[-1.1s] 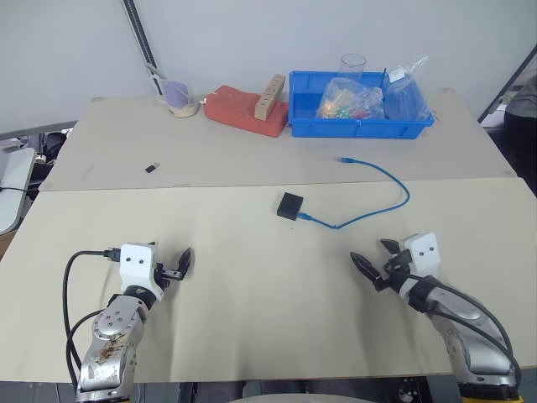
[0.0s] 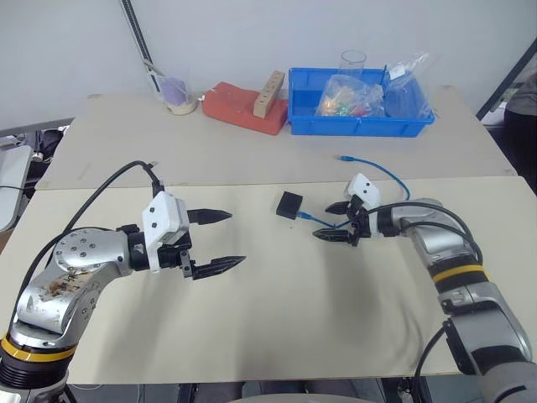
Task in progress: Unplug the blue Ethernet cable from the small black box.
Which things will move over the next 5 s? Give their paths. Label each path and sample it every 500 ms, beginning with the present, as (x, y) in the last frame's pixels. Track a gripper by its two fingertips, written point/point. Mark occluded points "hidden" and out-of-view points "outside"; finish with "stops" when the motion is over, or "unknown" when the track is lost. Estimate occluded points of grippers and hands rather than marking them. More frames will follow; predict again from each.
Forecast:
small black box: (289, 206) (285, 209) (277, 208) (266, 203) (259, 210) (261, 215) (264, 222) (266, 217) stops
blue Ethernet cable: (375, 207) (373, 208) (368, 204) (361, 195) (353, 193) (354, 195) (355, 200) (351, 202) stops
left gripper: (246, 257)/(232, 215) (238, 265)/(222, 223) (234, 252)/(216, 220) (241, 218)/(226, 203) (268, 221)/(260, 205) (268, 223)/(262, 211) (269, 232)/(264, 219) (269, 227)/(265, 213) stops
right gripper: (312, 233)/(325, 210) (300, 228)/(307, 215) (293, 221)/(295, 214) (289, 211)/(289, 203) (282, 217)/(283, 208) (289, 224)/(288, 208) (306, 242)/(302, 201) (290, 234)/(293, 200) (287, 231)/(289, 212) (284, 230)/(286, 220) (284, 235)/(285, 218)

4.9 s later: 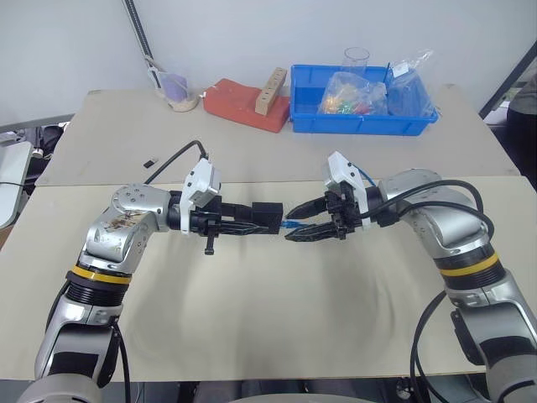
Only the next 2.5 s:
small black box: (267, 218) (268, 218) (268, 221) (253, 220) (249, 207) (250, 200)
blue Ethernet cable: (352, 203) (351, 202) (356, 210) (387, 217) (390, 219) (392, 220)
left gripper: (269, 228)/(266, 214) (269, 228)/(266, 215) (269, 230)/(266, 217) (256, 230)/(252, 217) (255, 215)/(249, 206) (257, 207)/(249, 200)
right gripper: (284, 237)/(285, 217) (281, 230)/(284, 219) (286, 230)/(288, 223) (325, 247)/(328, 236) (312, 239)/(320, 204) (301, 222)/(319, 192)

